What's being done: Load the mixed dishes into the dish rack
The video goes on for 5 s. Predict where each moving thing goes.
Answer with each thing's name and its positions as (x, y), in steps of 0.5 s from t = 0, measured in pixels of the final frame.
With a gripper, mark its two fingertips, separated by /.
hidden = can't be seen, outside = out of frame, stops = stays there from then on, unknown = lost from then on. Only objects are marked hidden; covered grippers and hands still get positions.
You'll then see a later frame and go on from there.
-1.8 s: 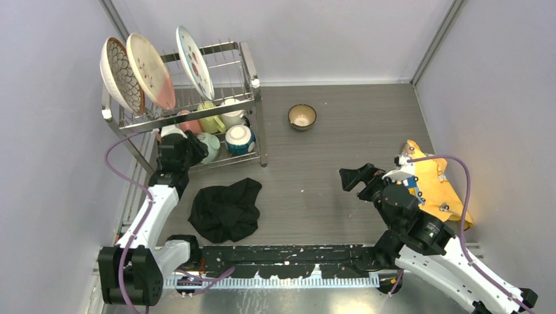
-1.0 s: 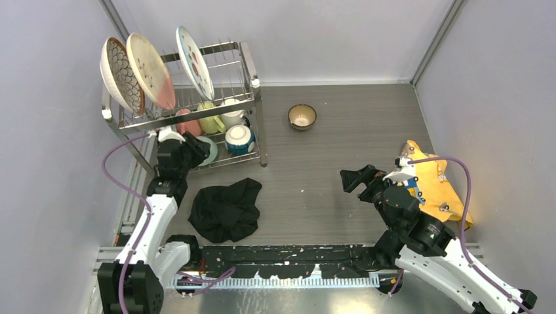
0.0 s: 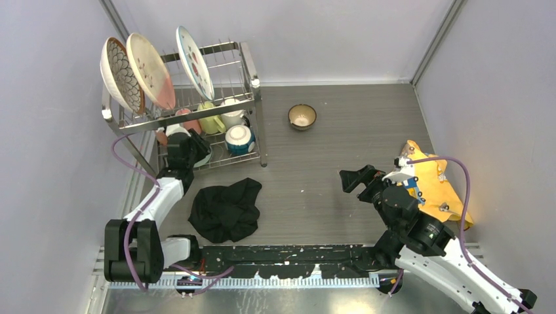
left gripper: (209, 153)/(196, 134) (204, 157)/(194, 139) (204, 153)/(193, 136) (205, 146)/(193, 131) (204, 147)/(193, 132) (200, 153)/(191, 137) (196, 159)/(189, 143) (199, 160)/(189, 144) (205, 161)/(190, 145) (222, 166)/(198, 149) (238, 175)/(210, 155)
right gripper: (341, 171)/(346, 192) (339, 171)/(344, 192) (338, 171)/(343, 191) (337, 171)/(342, 191) (336, 171)/(341, 191) (337, 171)/(342, 191) (337, 171)/(342, 191) (335, 171)/(340, 190) (333, 163)/(335, 182) (331, 123)/(319, 147) (313, 113)/(310, 121)

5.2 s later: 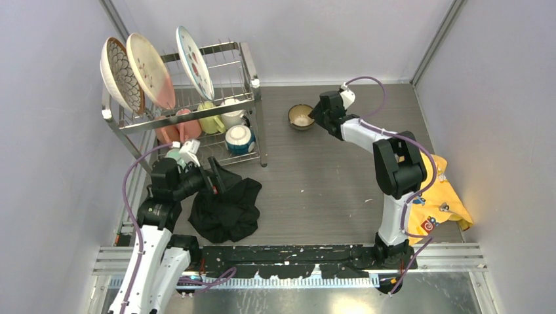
brown patterned bowl: (301, 116) (302, 117) (296, 143) (290, 169) (284, 195) (284, 196) hidden hidden hidden (286, 195) (288, 193)
left gripper: (242, 178)/(213, 158) (244, 180)/(214, 160) (242, 187)/(222, 164) (240, 193)/(231, 167) (237, 199)/(240, 170) (242, 200)/(246, 171) (274, 208)/(272, 183) (295, 215)/(289, 194) (290, 218)/(286, 196) stops
right gripper: (312, 111)/(309, 118) (314, 115)/(310, 122) (307, 138)/(306, 147) (301, 161)/(303, 171) (295, 184)/(299, 195) (293, 181)/(301, 195) (311, 174)/(320, 192) (328, 171)/(336, 192) (335, 172)/(343, 193) (342, 173)/(349, 194) (341, 173)/(348, 195)

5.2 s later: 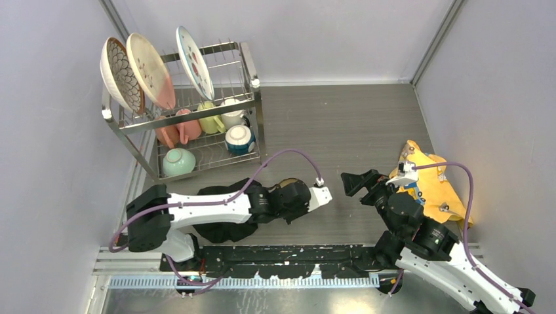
brown patterned bowl: (289, 193) (269, 178) (248, 164) (231, 153) (227, 148) (223, 144) (218, 144) (215, 145) stops
left gripper: (289, 220)/(286, 196) (274, 191)/(267, 178) (258, 162)/(248, 159) (235, 145)/(228, 144) (227, 139)/(219, 138) (221, 135)/(213, 135) (219, 137)/(211, 135) (216, 137)/(208, 136) (217, 138)/(208, 137) stops

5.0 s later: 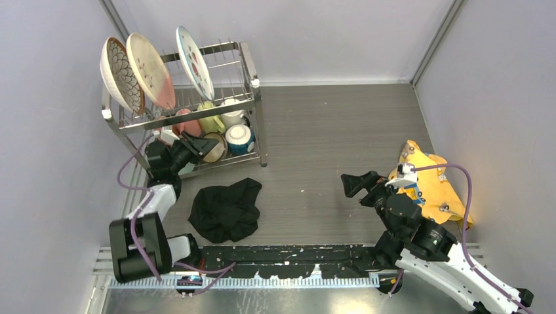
left gripper: (219, 141)/(209, 139) (223, 149)/(209, 141) (226, 156)/(212, 141) (227, 160)/(214, 141) (224, 156)/(212, 141) (220, 148)/(208, 140) (216, 146)/(205, 141) (212, 146)/(201, 142) (207, 147)/(197, 144) (200, 150)/(189, 146) (196, 171)/(178, 157)

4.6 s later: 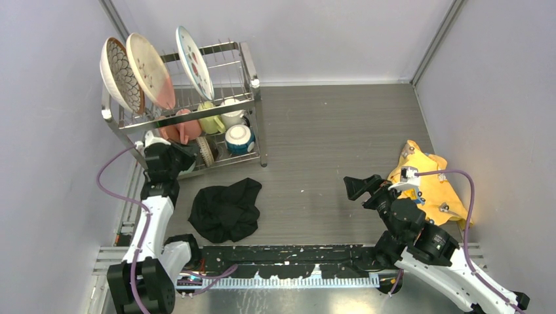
left gripper: (199, 150)/(189, 146) (196, 171)/(178, 157) (198, 169)/(178, 152) (208, 159)/(187, 139) (218, 156)/(202, 134) (220, 158)/(208, 135) (218, 158)/(208, 135) (218, 157)/(208, 137) (218, 156)/(207, 140) (216, 157)/(207, 144) (216, 147)/(206, 143)

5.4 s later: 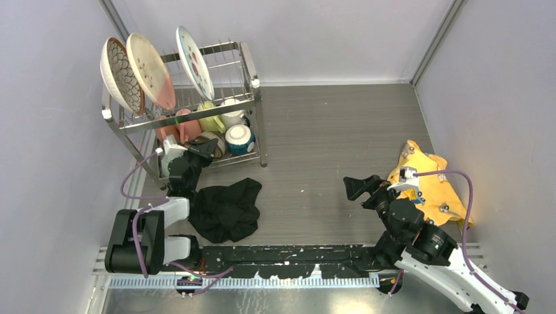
brown patterned bowl: (210, 145) (206, 149) (202, 153) (202, 153) (203, 152) (204, 149) (206, 145) (207, 141) stops
left gripper: (217, 140)/(206, 142) (214, 146)/(203, 148) (211, 152)/(199, 154) (210, 149)/(199, 154) (210, 145)/(198, 152) (211, 149)/(198, 154) (213, 157)/(197, 159) (215, 165)/(197, 163) (215, 167)/(196, 164) (212, 159)/(194, 156) (210, 154)/(193, 150)

